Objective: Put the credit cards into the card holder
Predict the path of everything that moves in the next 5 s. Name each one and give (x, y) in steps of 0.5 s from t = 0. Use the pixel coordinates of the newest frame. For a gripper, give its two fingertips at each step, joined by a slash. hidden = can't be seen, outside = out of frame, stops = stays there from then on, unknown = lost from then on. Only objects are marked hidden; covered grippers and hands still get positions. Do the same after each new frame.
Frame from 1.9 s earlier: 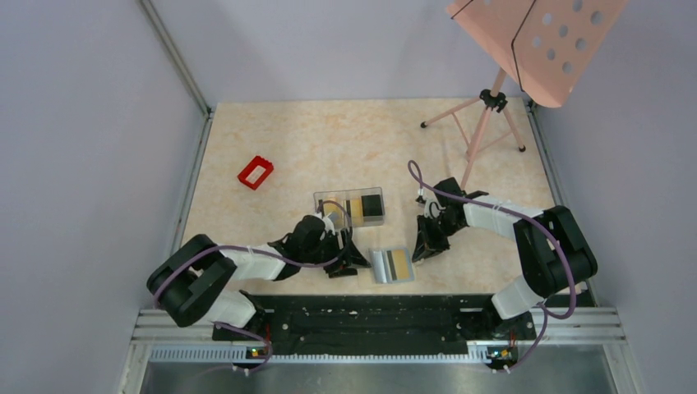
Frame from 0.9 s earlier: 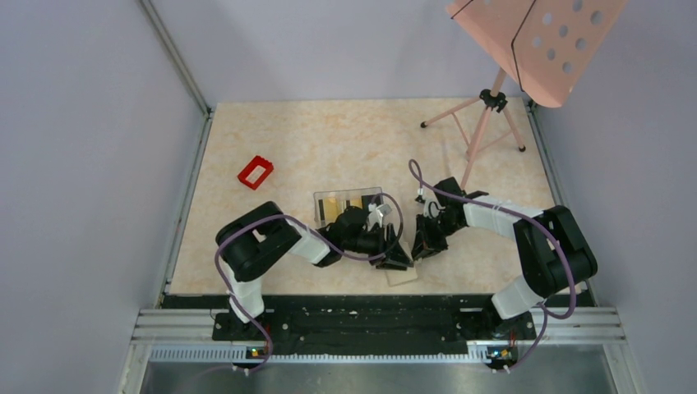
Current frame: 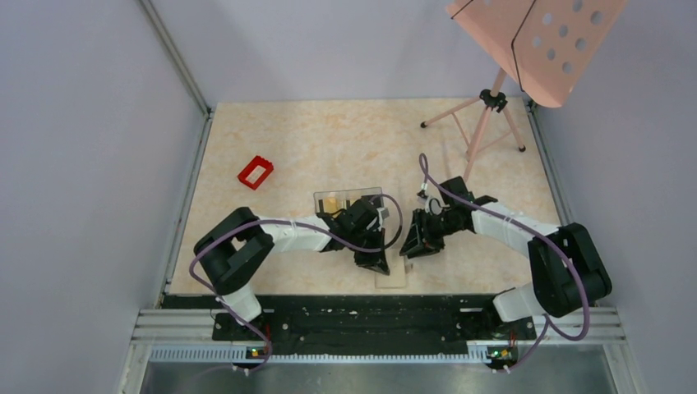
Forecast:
robot's left gripper: (389, 273)/(389, 273) (392, 275)/(393, 275) (412, 261)/(421, 261) (408, 267)/(412, 268) (405, 268)/(405, 268) (394, 271)/(394, 271) stops
robot's right gripper: (401, 254)/(407, 256) (398, 251)/(398, 251) (398, 256)/(399, 256) (398, 255)/(399, 256) (398, 256)/(399, 256) (399, 256)/(399, 256) (399, 254)/(399, 254) (399, 257)/(399, 257) (395, 265)/(395, 265) stops

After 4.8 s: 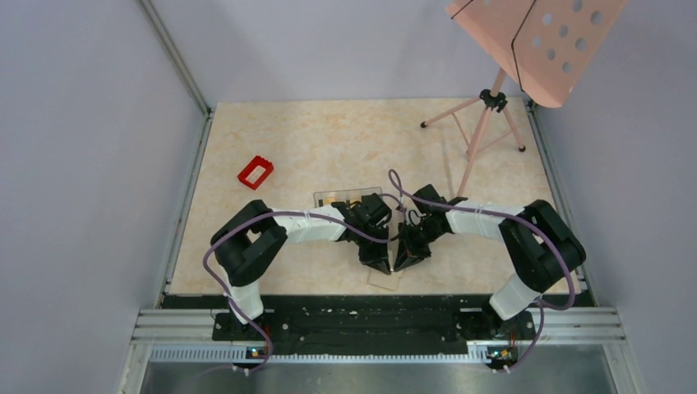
robot's left gripper: (389, 272)/(389, 272) (389, 271)/(389, 271) (391, 267)/(391, 267) (391, 261)/(391, 261) (388, 263)/(388, 263) stops
robot's right gripper: (395, 269)/(395, 269) (395, 269)/(395, 269) (394, 261)/(394, 261) (394, 261)/(395, 261) (393, 260)/(394, 260) (392, 259)/(392, 259) (391, 254)/(391, 254) stops

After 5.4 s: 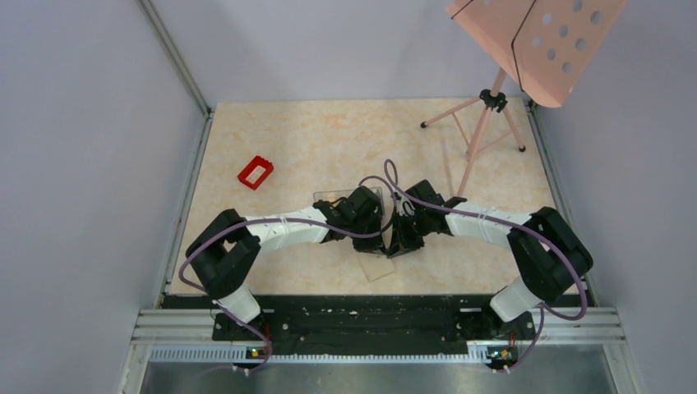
robot's left gripper: (386, 252)/(386, 252) (383, 256)/(383, 256) (375, 264)/(375, 264) (374, 265)/(374, 265) (375, 265)/(375, 265) (375, 264)/(375, 264) (375, 263)/(375, 263) (374, 261)/(375, 261) (363, 223)/(380, 215) (329, 217)/(339, 204) (258, 203)/(281, 192)
robot's right gripper: (388, 255)/(388, 255) (387, 254)/(388, 254) (381, 249)/(381, 249) (379, 255)/(379, 255) (379, 261)/(379, 261) (379, 261)/(379, 261) (379, 261)/(379, 261) (379, 259)/(379, 259) (388, 209)/(409, 210) (408, 199)/(430, 205) (427, 198)/(455, 203)

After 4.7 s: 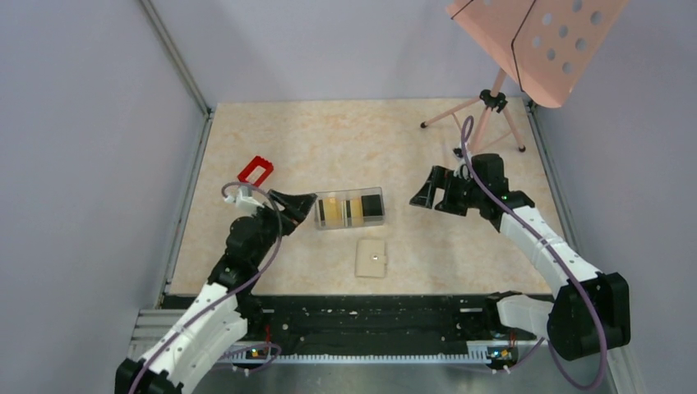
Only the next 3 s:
robot's left gripper: (301, 207)/(313, 194) (252, 205)/(282, 200) (237, 203)/(267, 198) (240, 194)/(268, 190) stops
robot's right gripper: (412, 200)/(435, 206) (444, 196)/(474, 199) (465, 195)/(496, 199) (468, 189)/(499, 194) stops

